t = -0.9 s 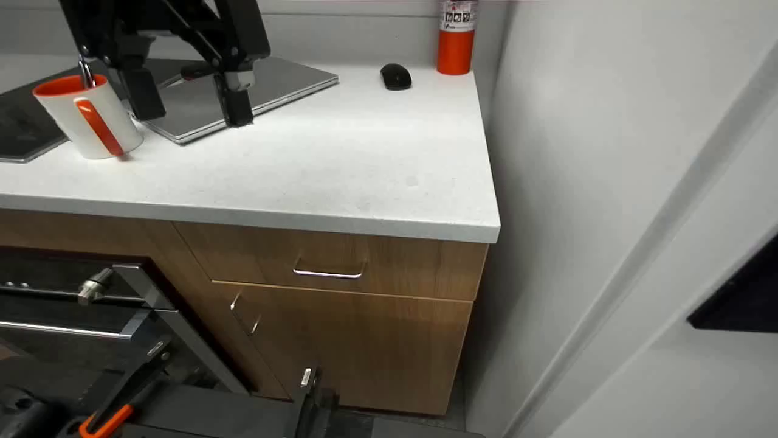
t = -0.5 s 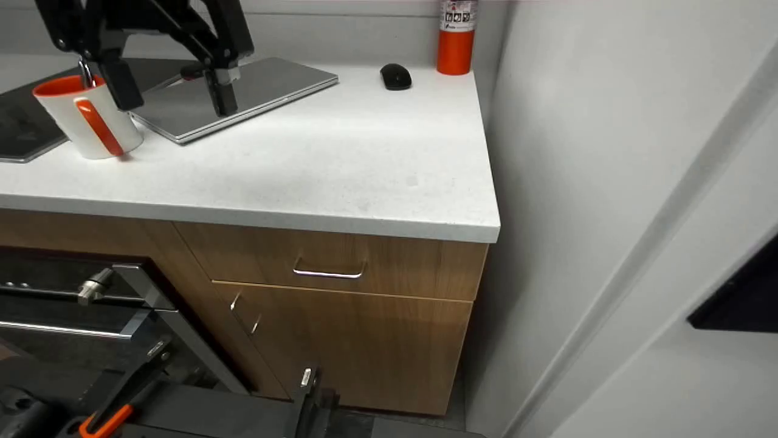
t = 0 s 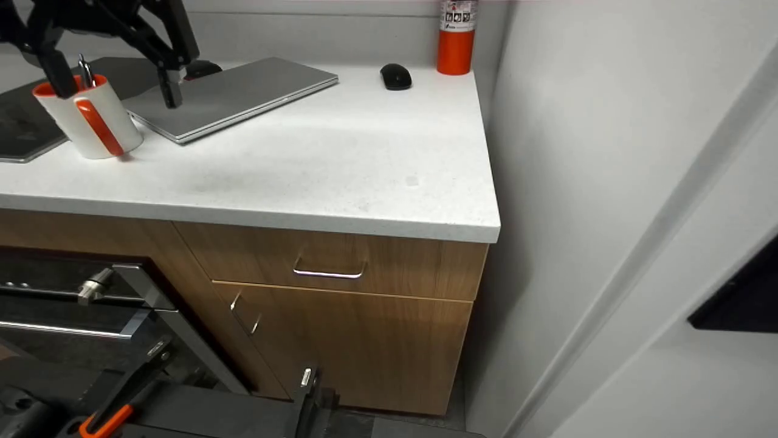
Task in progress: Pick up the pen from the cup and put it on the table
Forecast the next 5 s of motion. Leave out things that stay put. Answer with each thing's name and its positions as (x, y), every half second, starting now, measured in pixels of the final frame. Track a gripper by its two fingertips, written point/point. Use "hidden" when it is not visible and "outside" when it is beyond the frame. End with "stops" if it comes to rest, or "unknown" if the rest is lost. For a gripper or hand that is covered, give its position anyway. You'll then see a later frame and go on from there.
black pen: (96, 100) (96, 100) (96, 100) (96, 100) (96, 100) (96, 100) (95, 100) (89, 100) (81, 93) (70, 61) (85, 34)
gripper: (172, 103)/(74, 94) (171, 100)/(73, 91) (156, 75)/(65, 61) (134, 59)/(48, 44) (128, 59)/(42, 45) (100, 61)/(11, 48) (108, 65)/(30, 58) (87, 70)/(52, 68) (80, 65)/(70, 65) (50, 11)/(39, 11) outside

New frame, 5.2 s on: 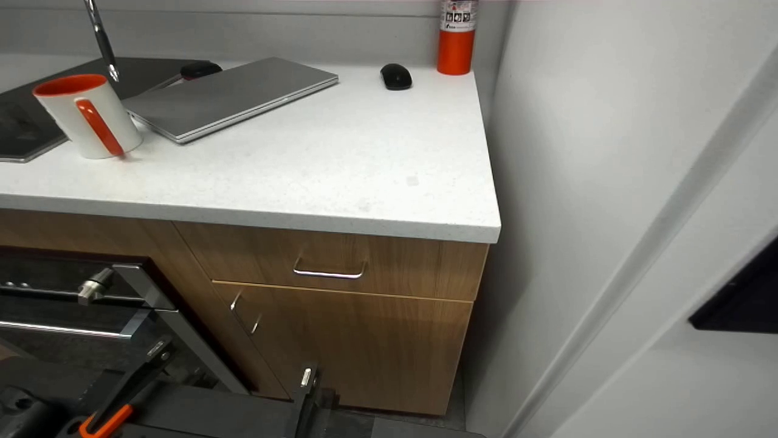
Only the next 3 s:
black pen: (101, 34) (105, 36) (238, 43) (293, 93) (294, 124) (290, 138) (293, 148)
gripper: outside outside (239, 2)/(232, 3) (303, 60)/(297, 61) (304, 99)/(297, 99) (305, 109)/(289, 110) (319, 78)/(273, 82)

